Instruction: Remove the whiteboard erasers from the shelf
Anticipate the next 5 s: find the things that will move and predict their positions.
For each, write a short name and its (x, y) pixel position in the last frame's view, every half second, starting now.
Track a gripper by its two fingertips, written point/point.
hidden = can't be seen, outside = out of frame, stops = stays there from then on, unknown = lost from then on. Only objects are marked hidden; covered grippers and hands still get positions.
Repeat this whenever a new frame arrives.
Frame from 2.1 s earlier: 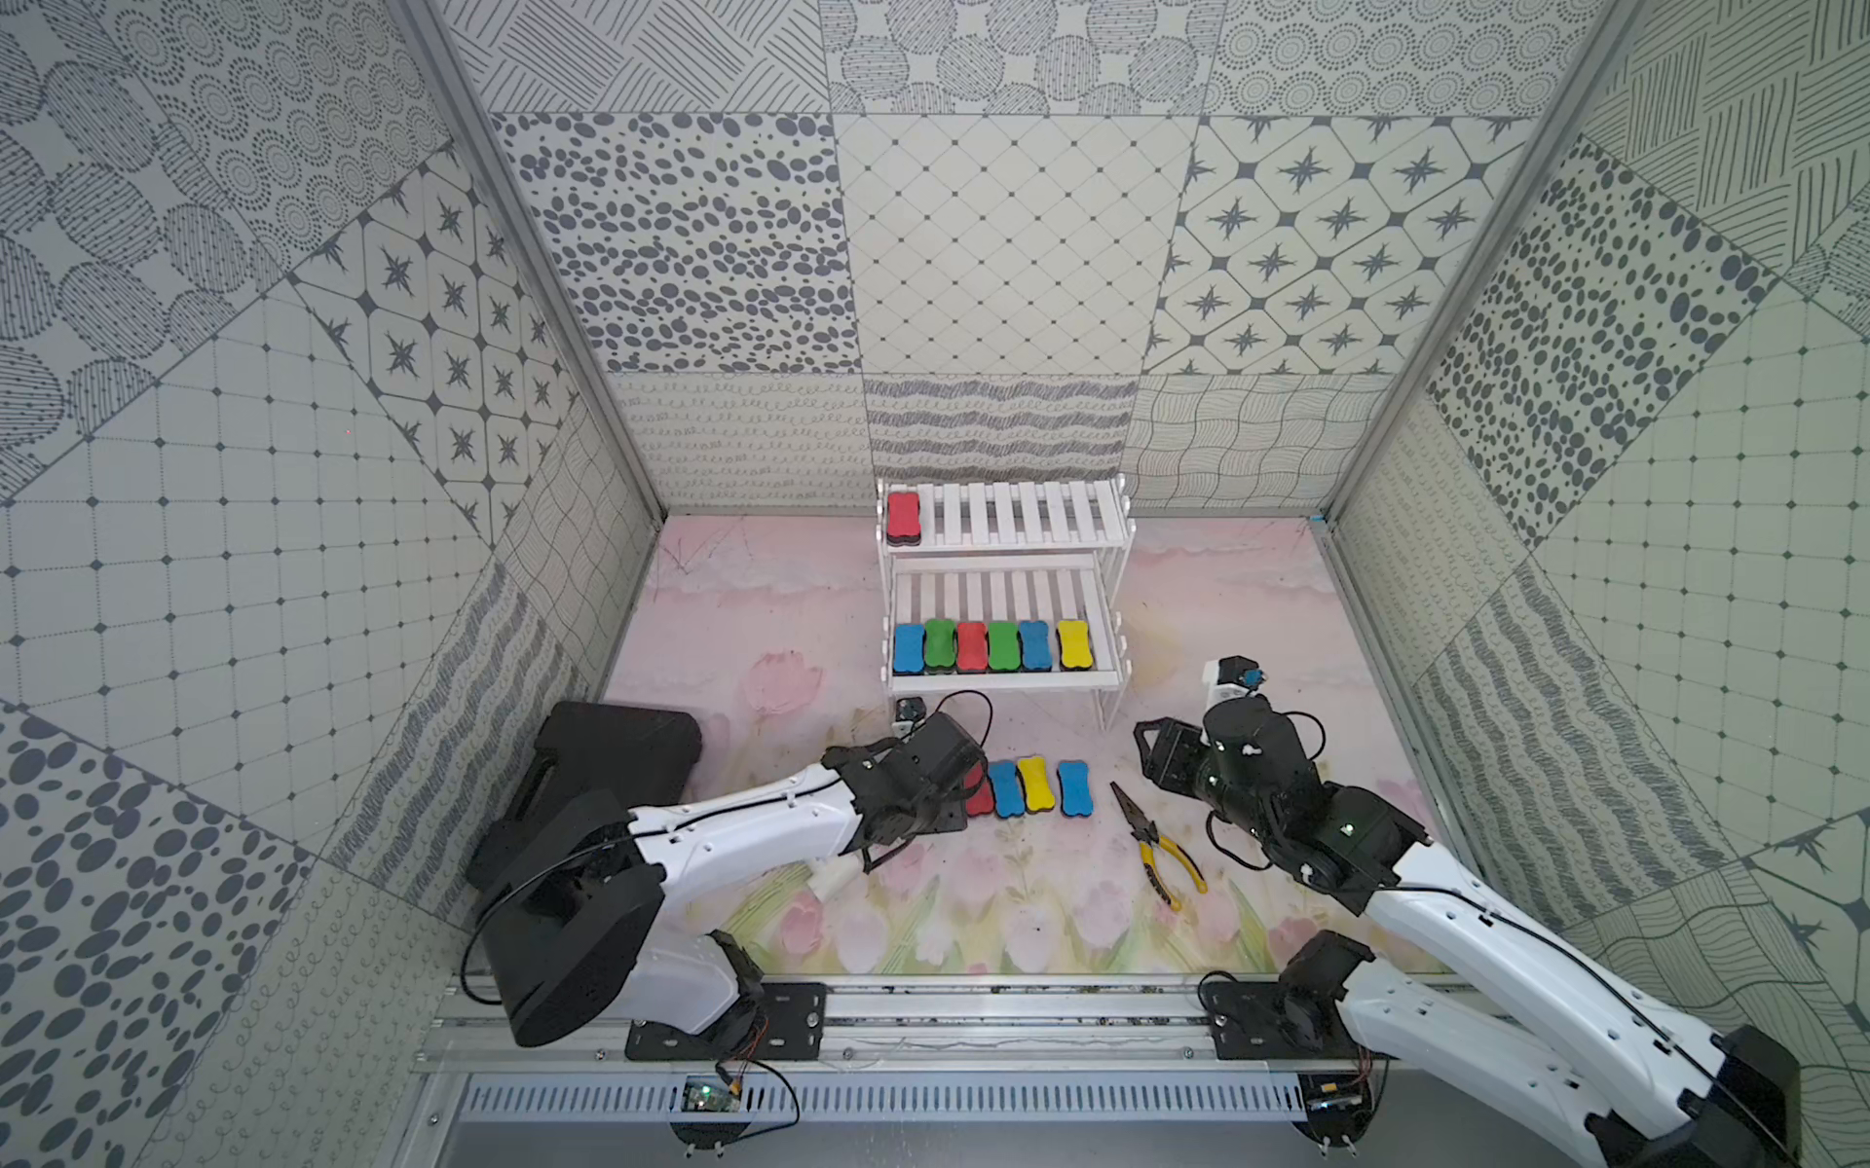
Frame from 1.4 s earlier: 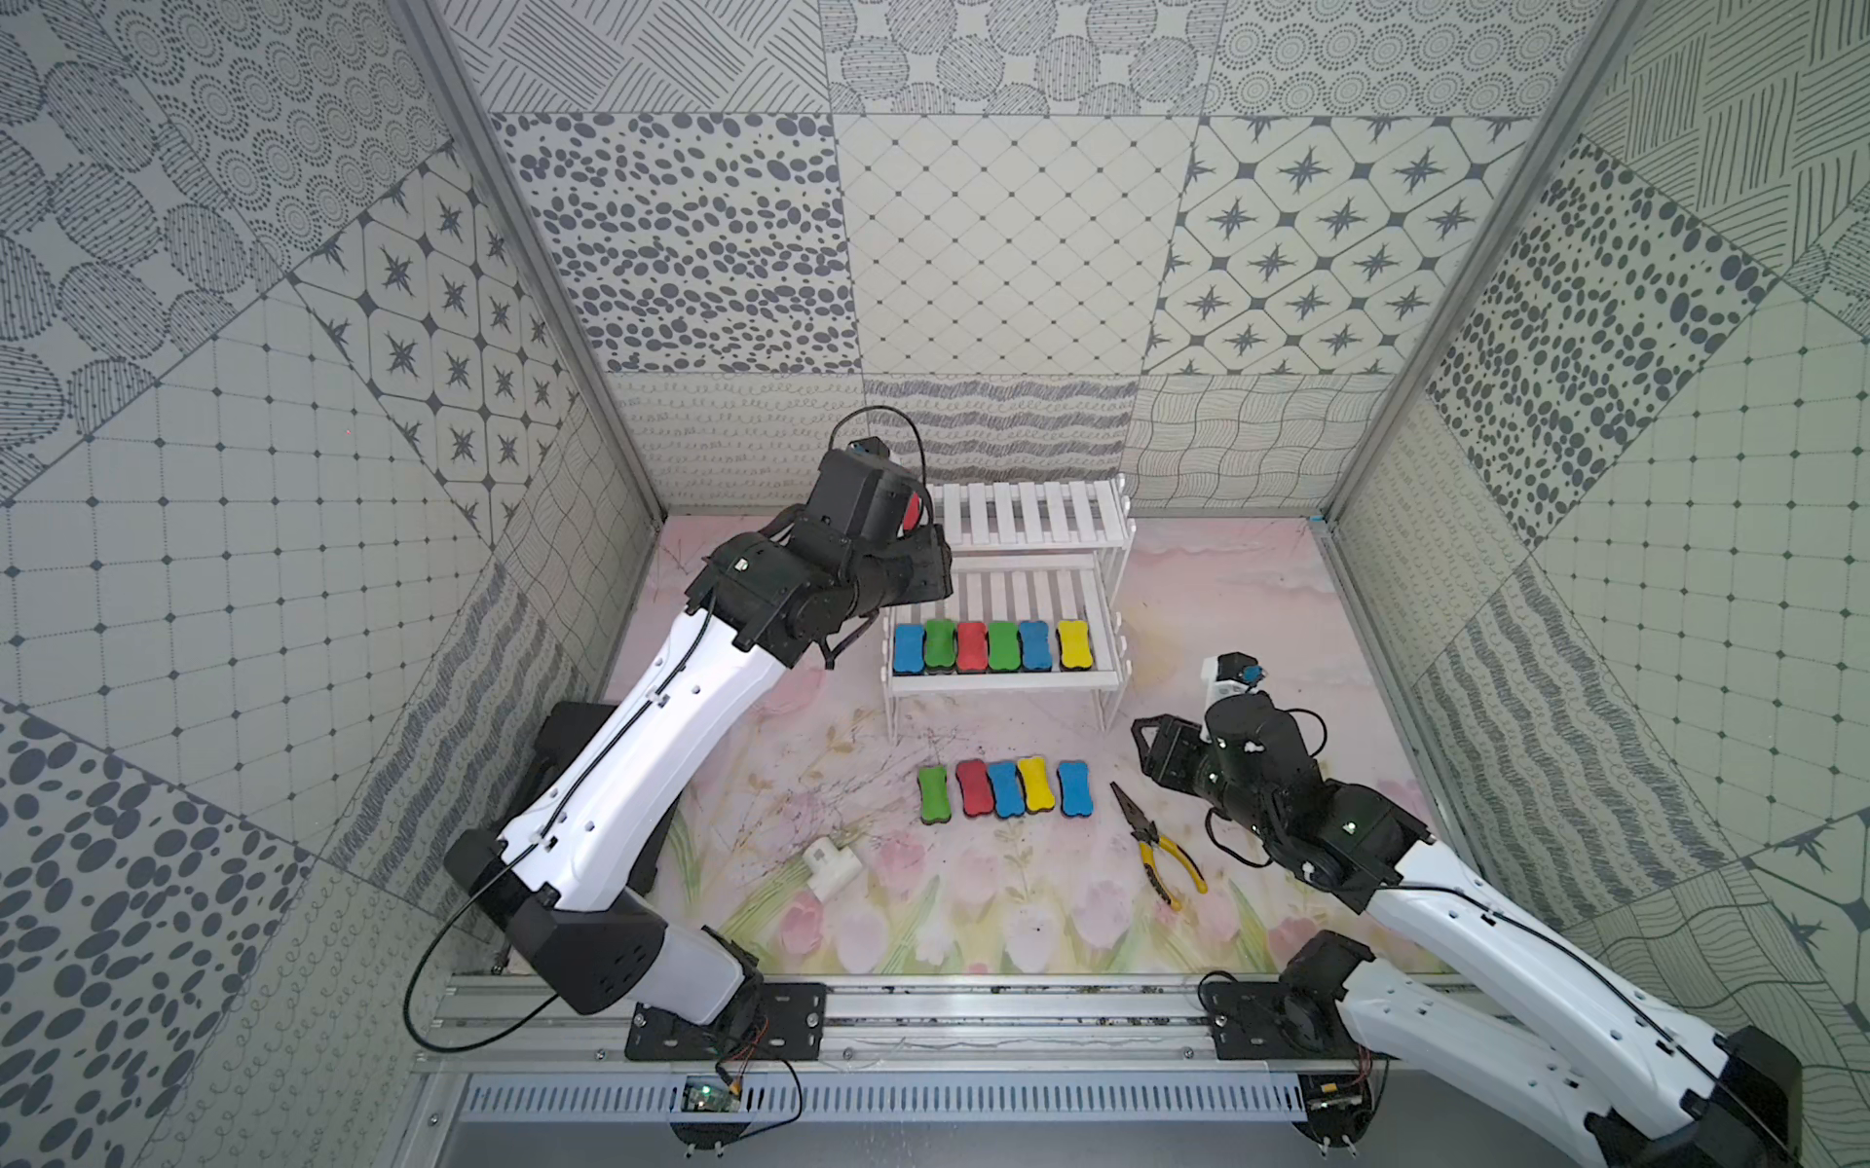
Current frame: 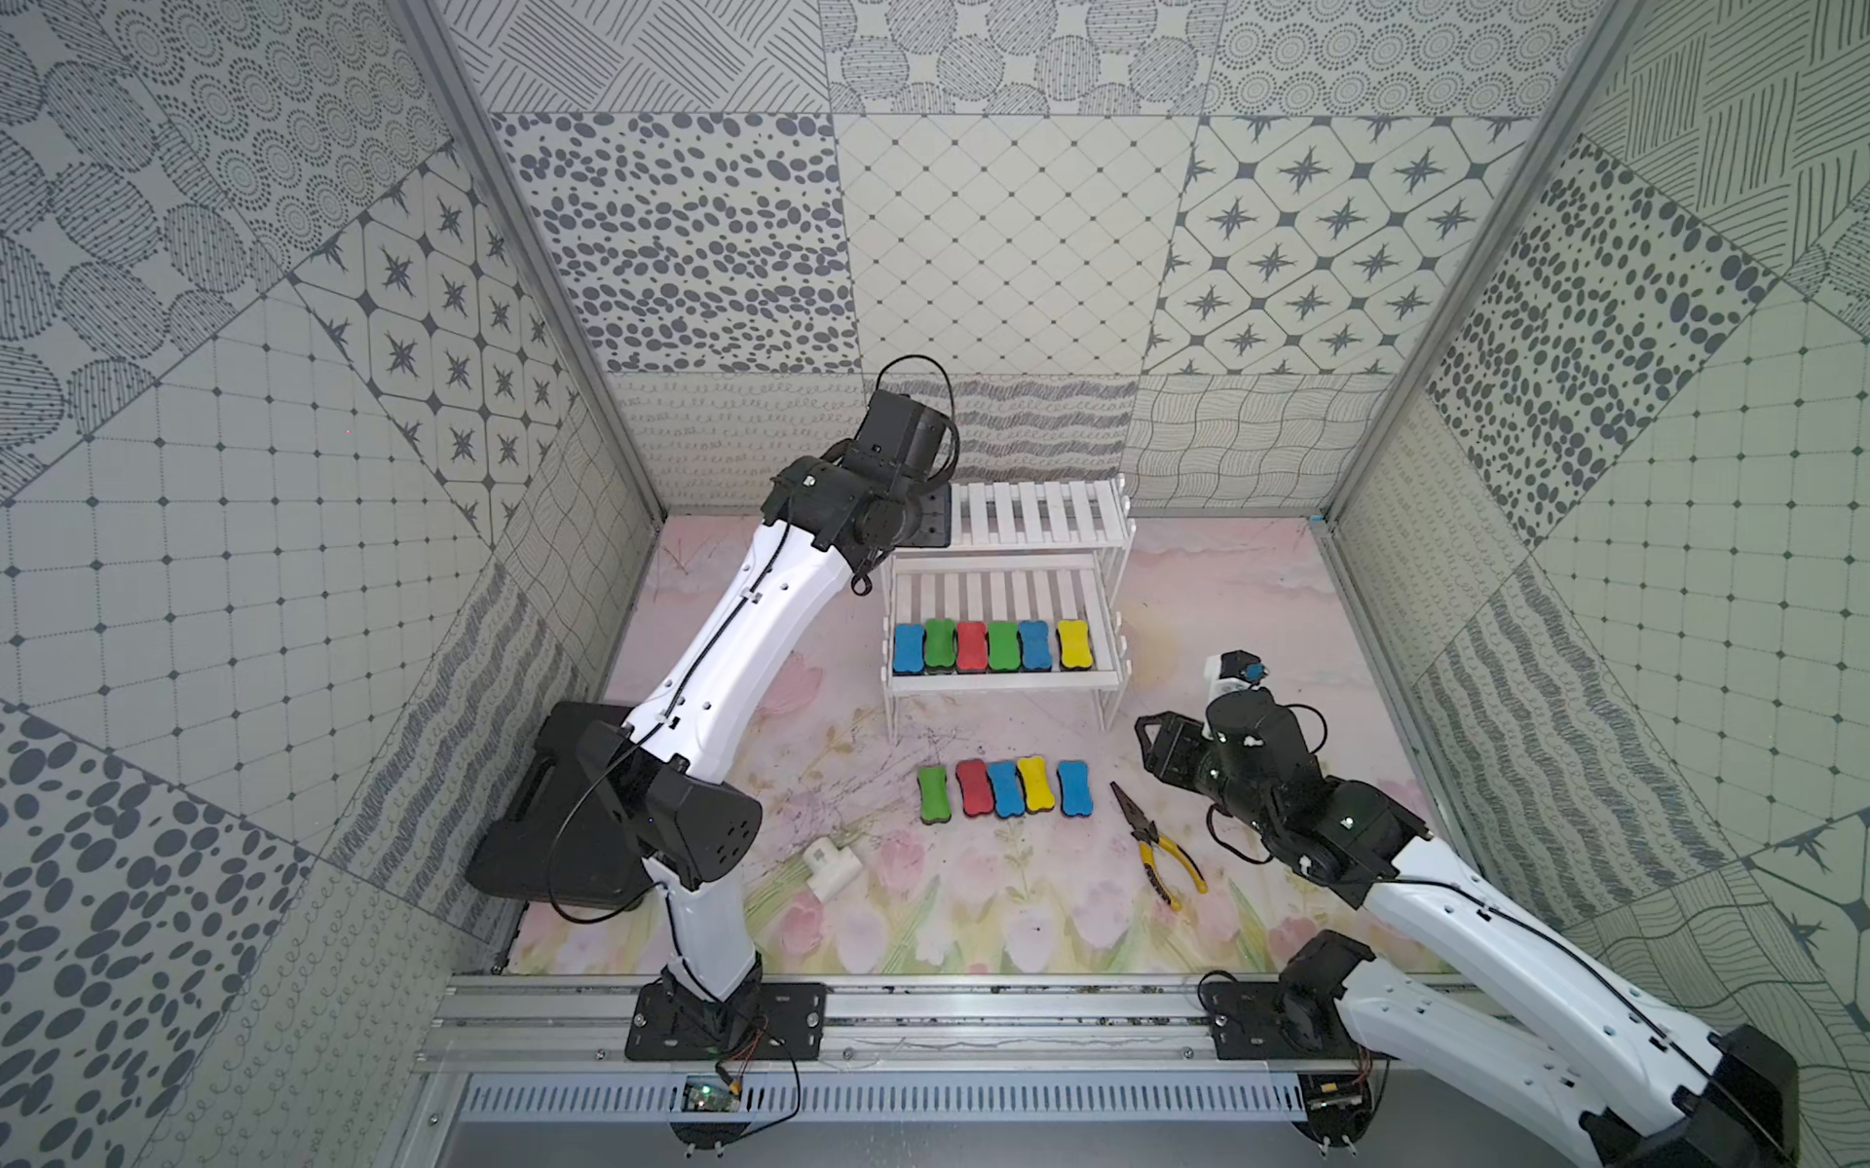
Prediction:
robot's left gripper: (884, 514)/(938, 514) (895, 514)/(933, 516) (892, 510)/(923, 511) (839, 637)/(873, 637) (853, 778)/(881, 776) (880, 794)/(907, 789) (876, 791)/(914, 783) (877, 748)/(938, 735) (842, 721)/(917, 704) (823, 733)/(898, 715) (818, 739)/(894, 720)
robot's right gripper: (1138, 723)/(1172, 734) (1139, 721)/(1172, 733) (1140, 720)/(1173, 732) (1139, 721)/(1172, 733) (1138, 724)/(1171, 737) (1138, 726)/(1171, 739) (1138, 728)/(1172, 742) (1117, 683)/(1150, 692) (1075, 628)/(1111, 633) (1061, 633)/(1099, 637) (1053, 641)/(1090, 644)

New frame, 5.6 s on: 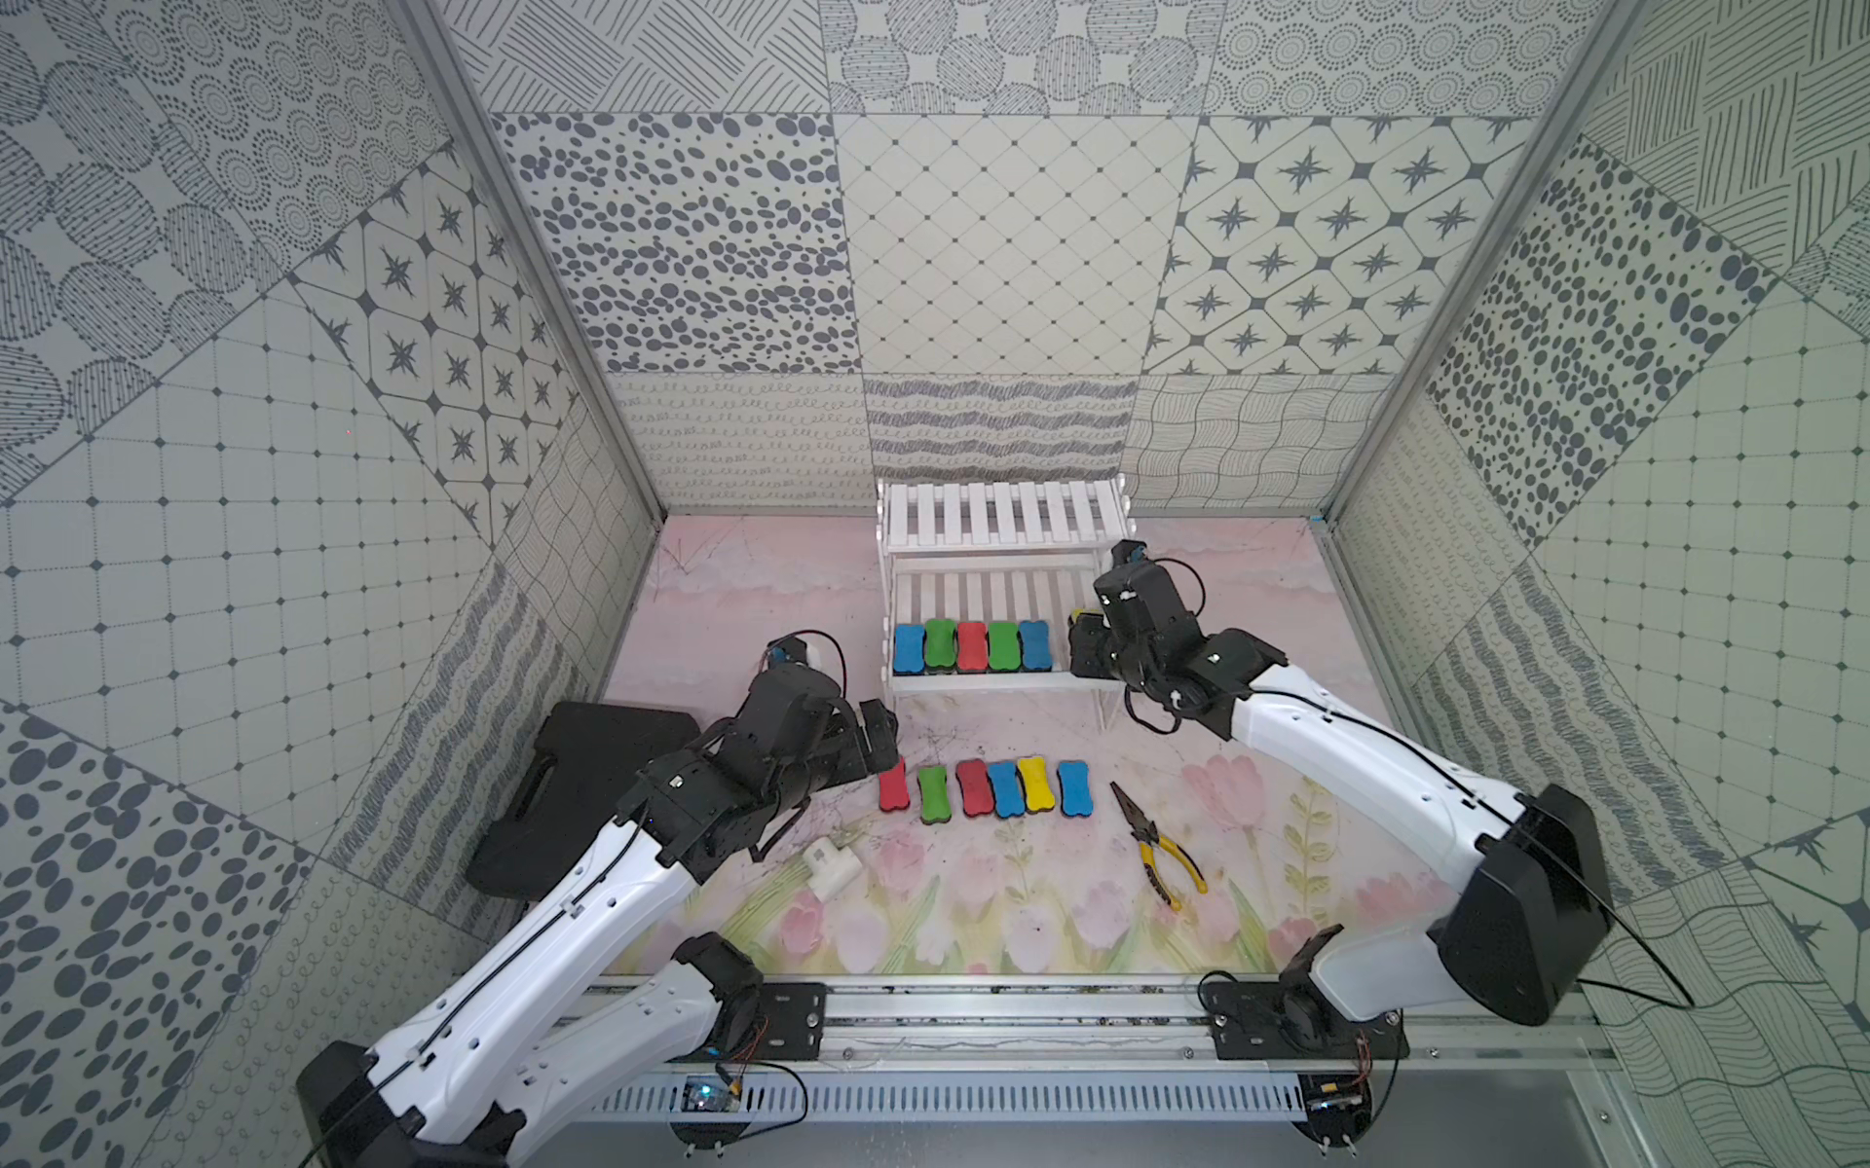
yellow whiteboard eraser: (1081, 639) (1107, 800) hidden (1087, 853) stops
robot's right gripper: (1070, 635)/(1097, 637) (1091, 804)/(1116, 806) (1075, 841)/(1101, 844) (1067, 846)/(1103, 851) (1066, 764)/(1104, 767) (1033, 647)/(1071, 649) (1028, 641)/(1065, 643) (1019, 642)/(1057, 644) (1028, 643)/(1066, 646) stops

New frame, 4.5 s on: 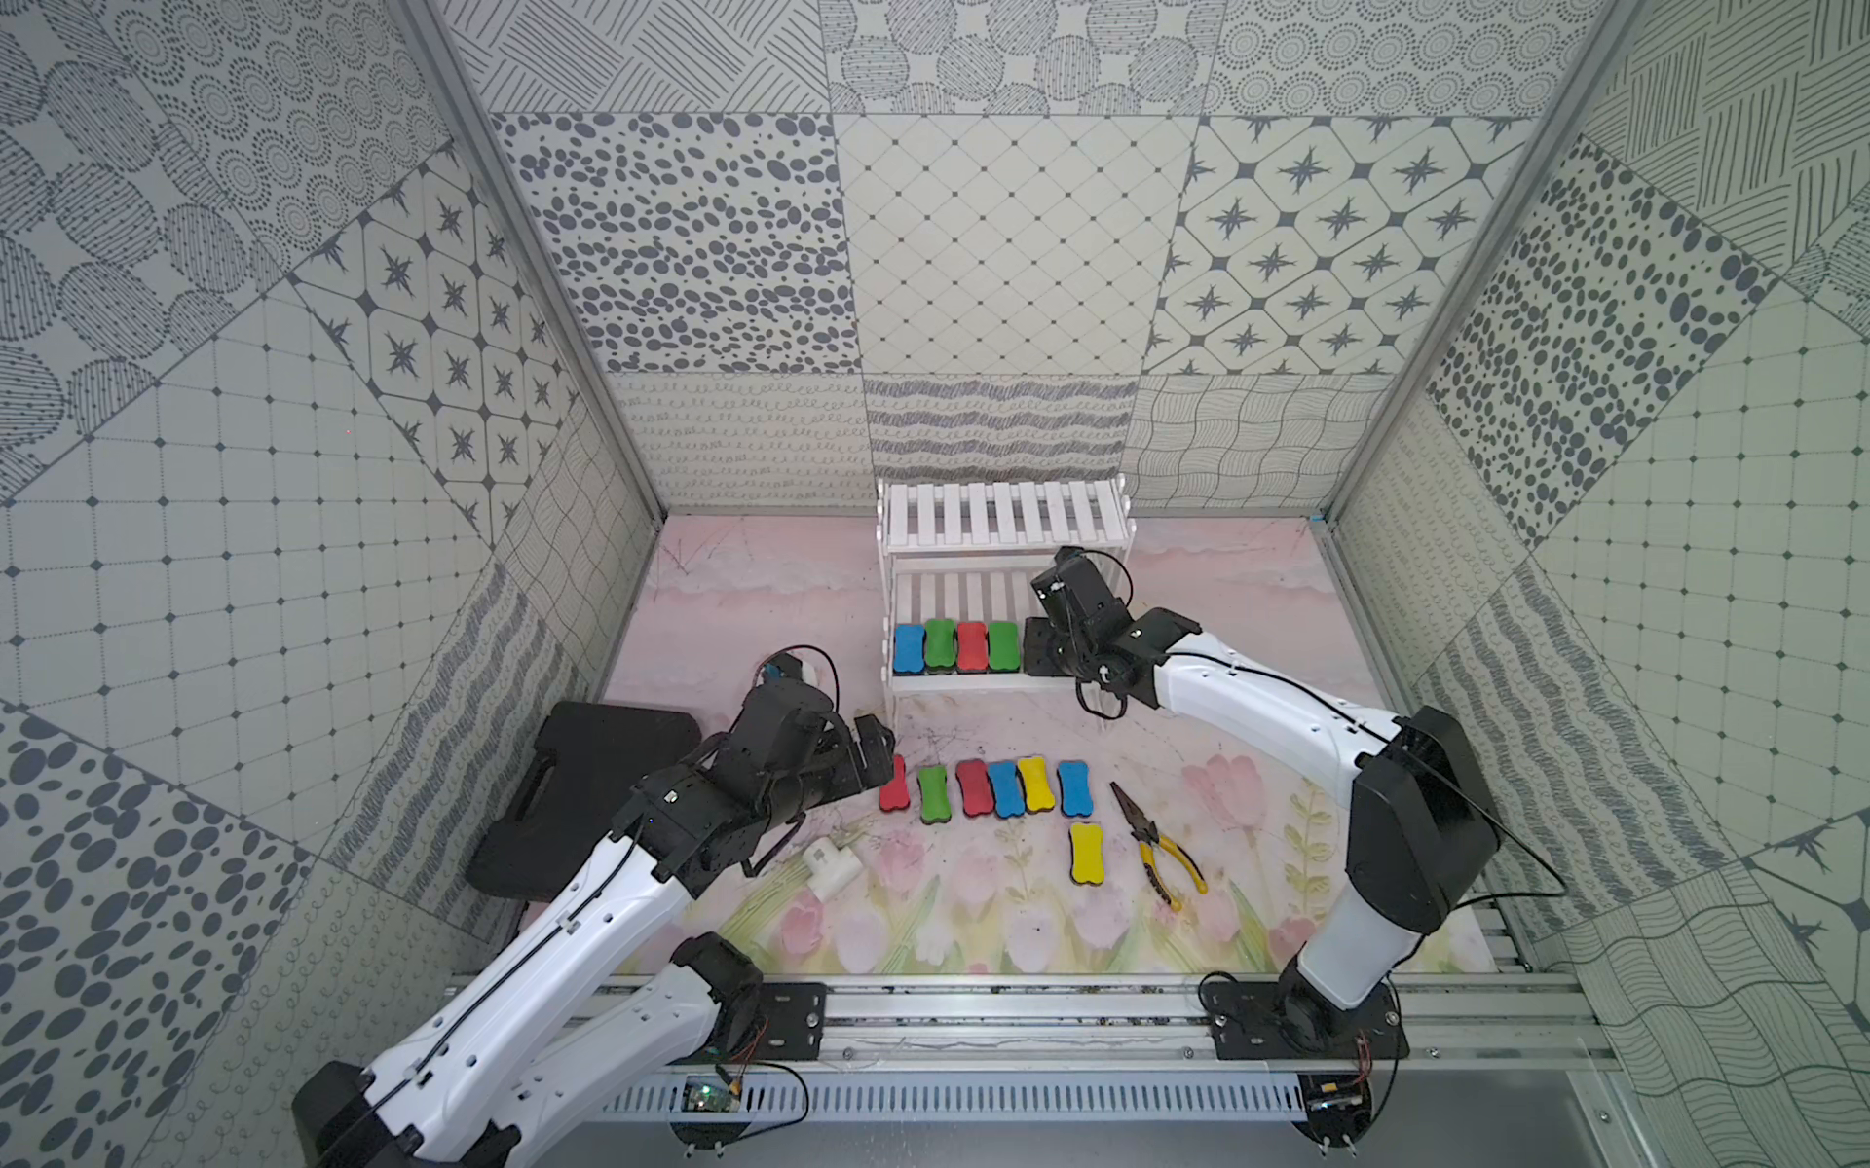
robot's right gripper: (1024, 643)/(1059, 644) (1036, 647)/(1060, 647) (1047, 828)/(1071, 830) (1033, 868)/(1057, 871) (1026, 844)/(1057, 849) (1026, 820)/(1062, 825) (1002, 663)/(1039, 664) (995, 646)/(1031, 645) (1003, 648)/(1036, 649) (1011, 644)/(1046, 645) (989, 636)/(1029, 635)

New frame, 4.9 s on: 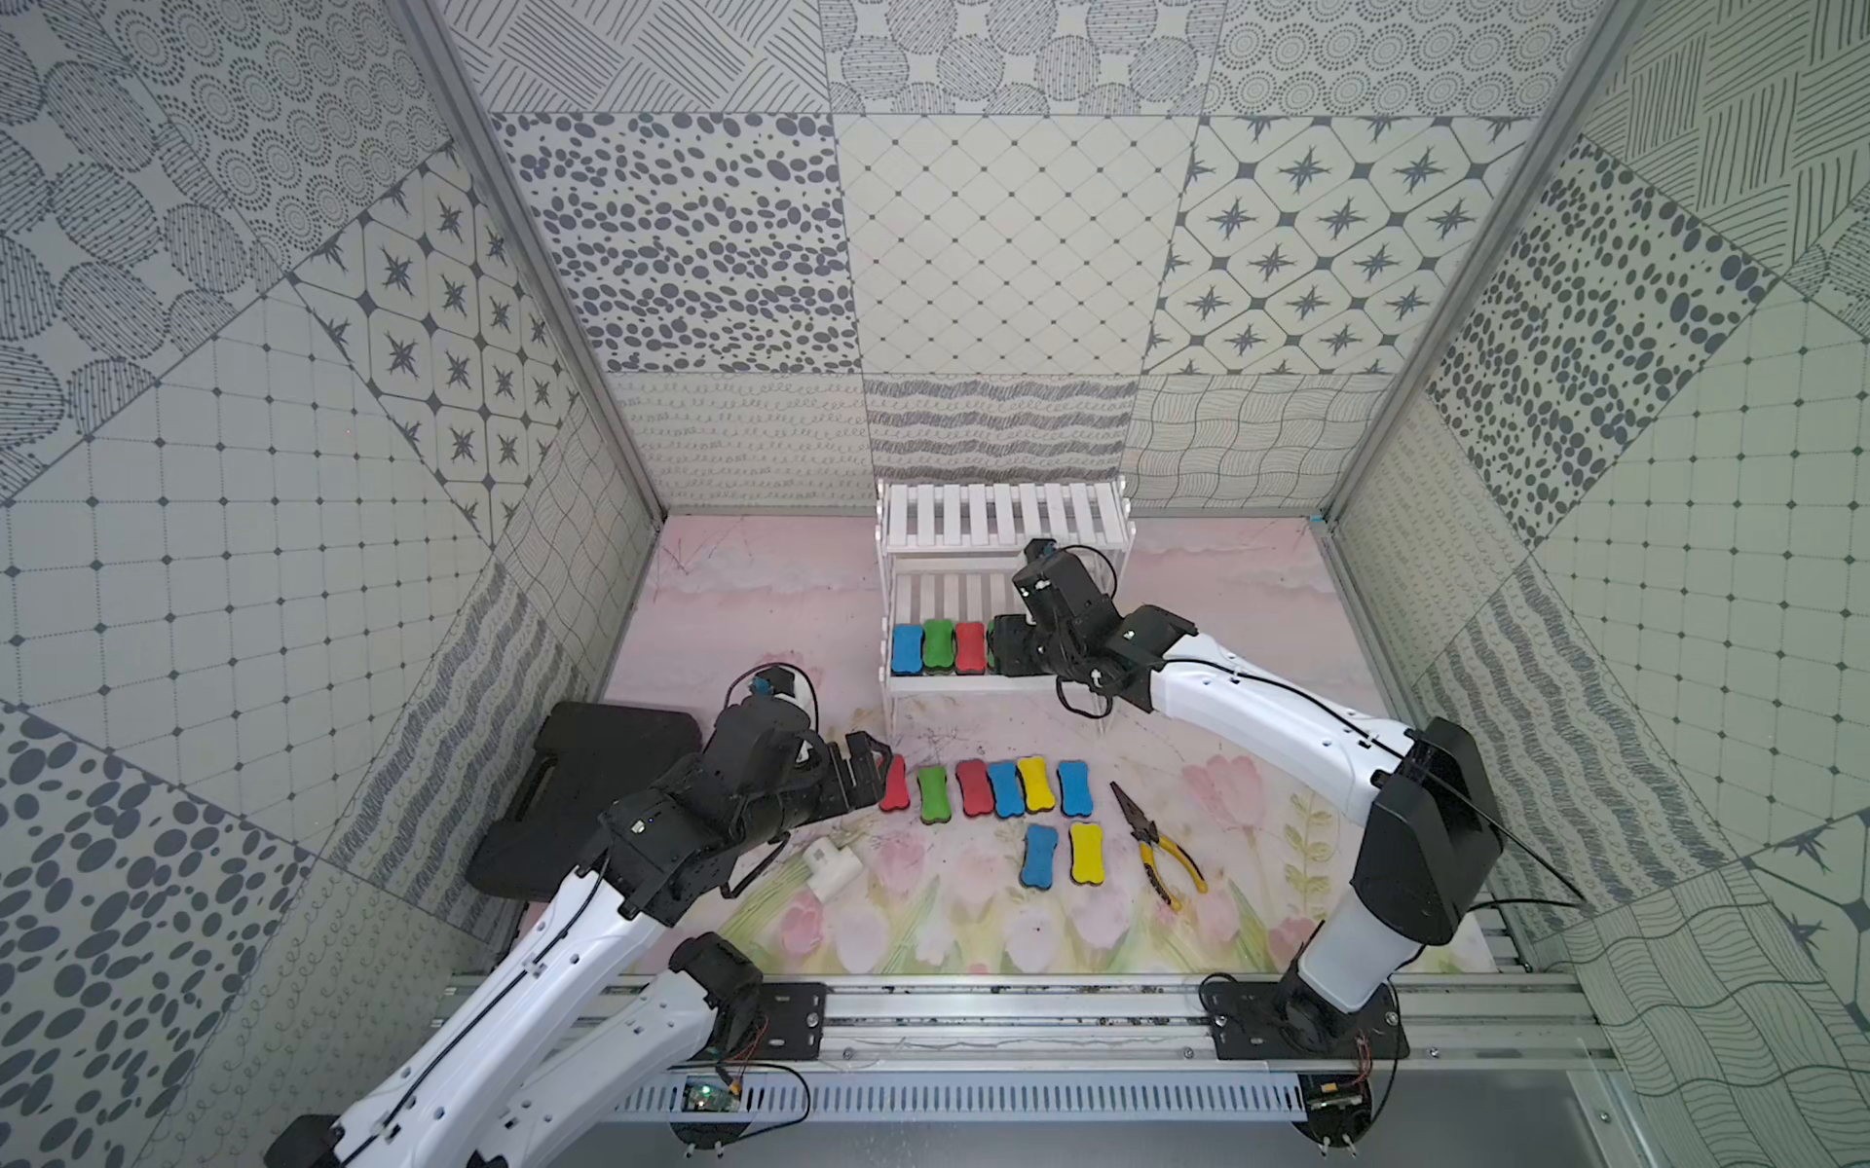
green whiteboard eraser: hidden hidden hidden (1014, 642) (1003, 788) (988, 858) hidden (1011, 856) stops
robot's left gripper: (816, 775)/(888, 753) (816, 775)/(888, 753) (816, 775)/(888, 754) (816, 770)/(888, 749) (814, 762)/(886, 740) (797, 773)/(868, 750) (787, 784)/(859, 760) (786, 784)/(858, 760) (789, 786)/(860, 762) (824, 781)/(882, 764) (946, 702)/(997, 705)
robot's right gripper: (991, 639)/(1032, 637) (984, 643)/(1024, 641) (984, 646)/(1016, 645) (1001, 641)/(1026, 641) (992, 805)/(1016, 807) (972, 862)/(997, 869) (982, 850)/(1007, 857) (994, 847)/(1025, 853) (997, 850)/(1037, 855) (1018, 785)/(1052, 783) (1084, 799)/(1117, 795)

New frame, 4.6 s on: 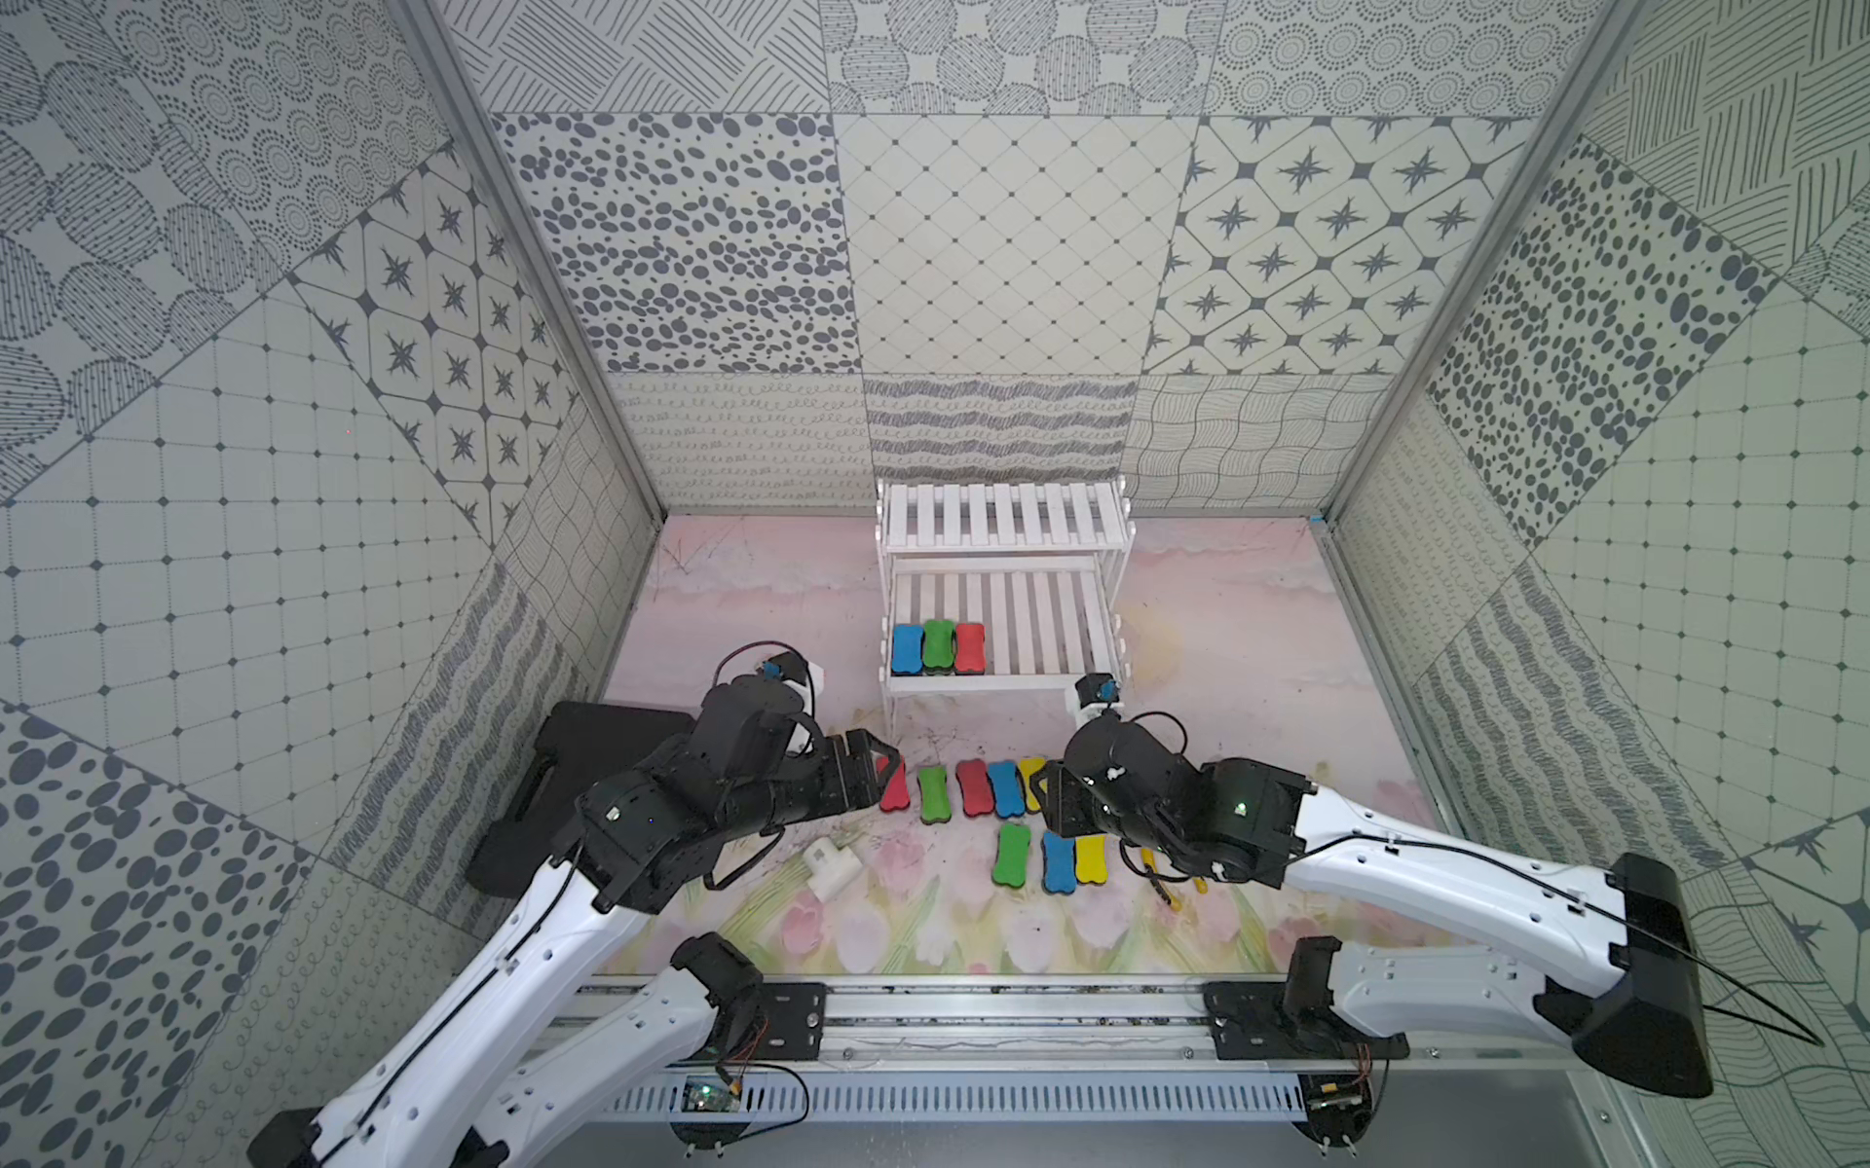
robot's left gripper: (840, 771)/(898, 757) (963, 690)/(1012, 695) (977, 643)/(1022, 648) (952, 636)/(1000, 640) (954, 643)/(998, 647) (956, 643)/(997, 647) (960, 643)/(1000, 647) (968, 649)/(994, 652) (958, 687)/(987, 688) (919, 845)/(947, 846) (935, 873)/(961, 872)
robot's right gripper: (1032, 784)/(1065, 780) (1098, 799)/(1131, 797) (1130, 803)/(1163, 802) (1137, 802)/(1171, 803) (1140, 800)/(1174, 801) (1144, 799)/(1179, 800) (1147, 801)/(1181, 802) (1149, 800)/(1184, 802) (1151, 798)/(1186, 801) (1158, 793)/(1192, 795) (1167, 785)/(1201, 787)

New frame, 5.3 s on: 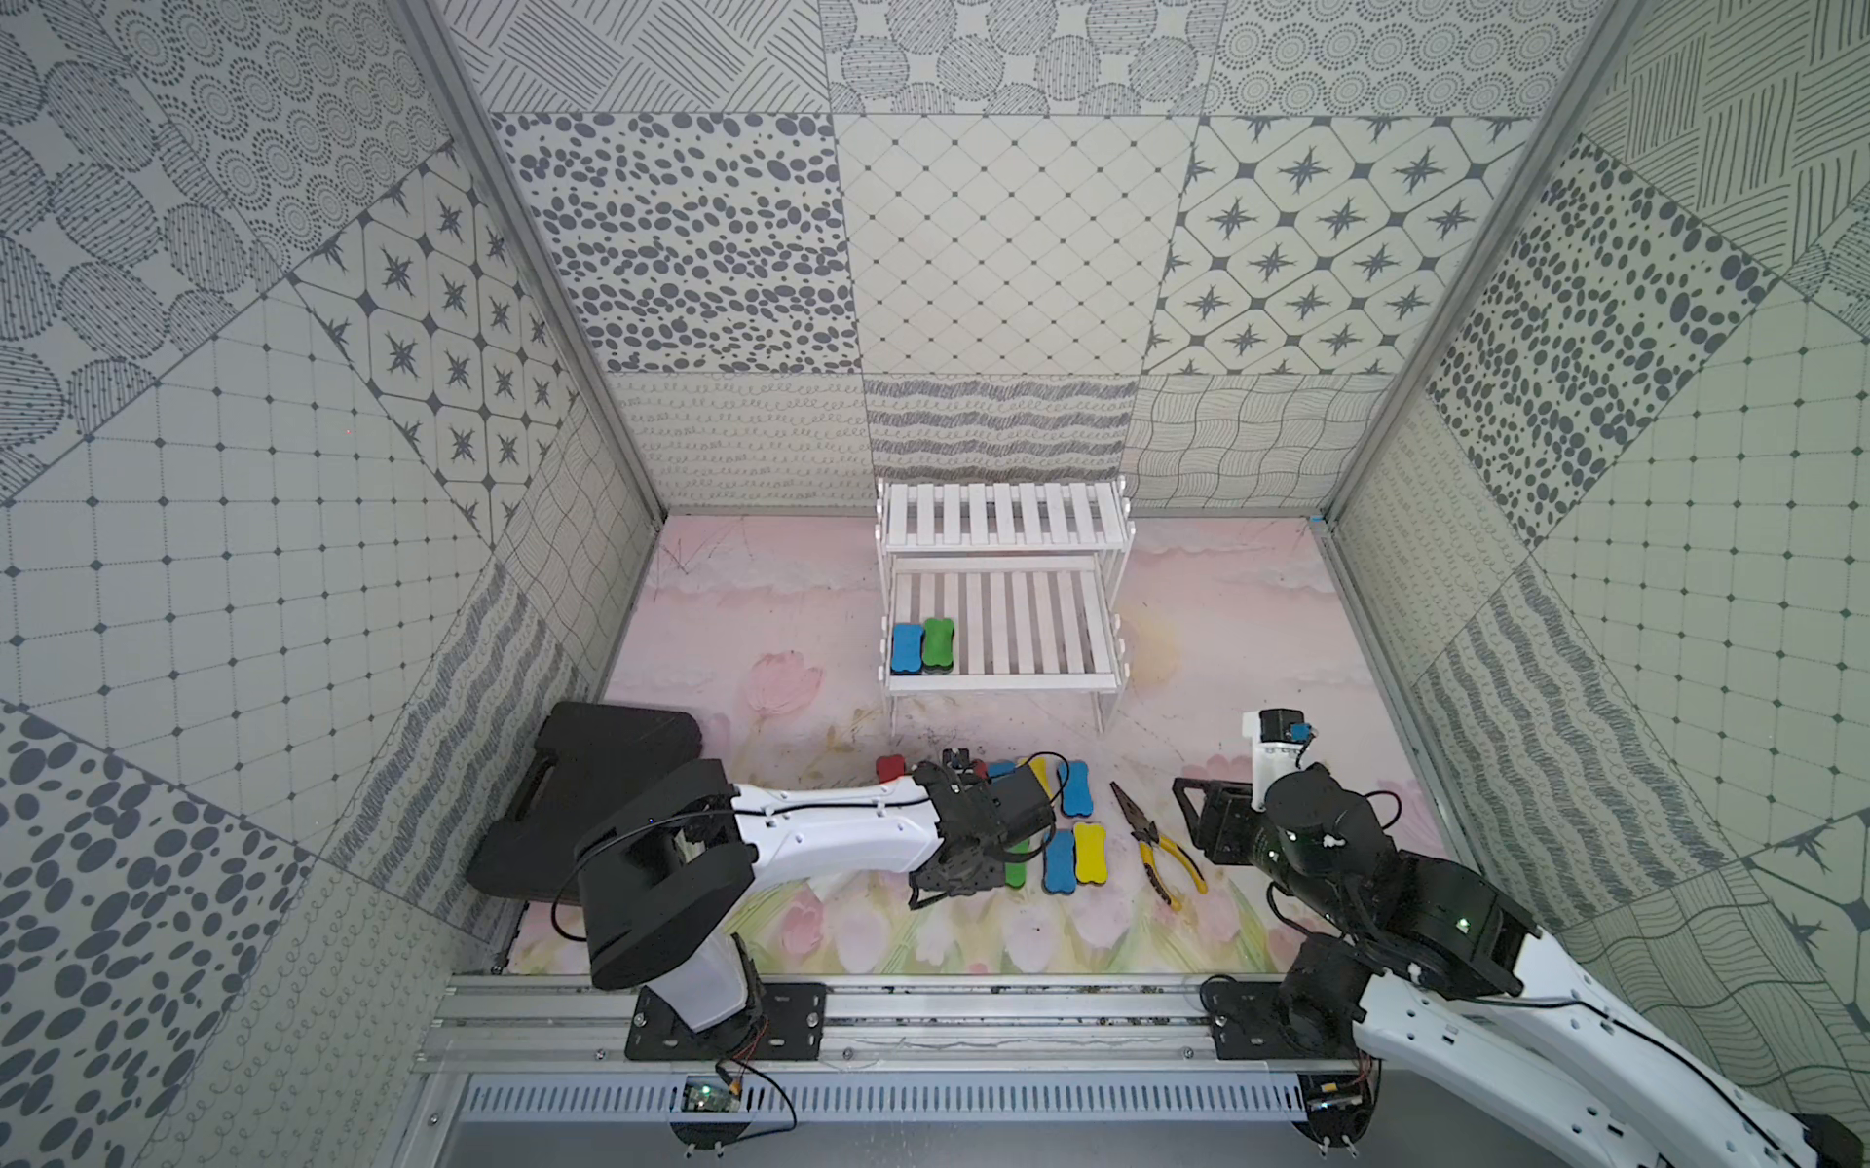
robot's left gripper: (949, 868)/(975, 868) (954, 862)/(988, 864) (953, 838)/(1003, 840) (945, 696)/(993, 693) (928, 643)/(972, 644) (929, 635)/(976, 639) (923, 640)/(972, 645) (928, 640)/(970, 645) (942, 645)/(981, 650) (941, 630)/(986, 634) (941, 648)/(972, 651)

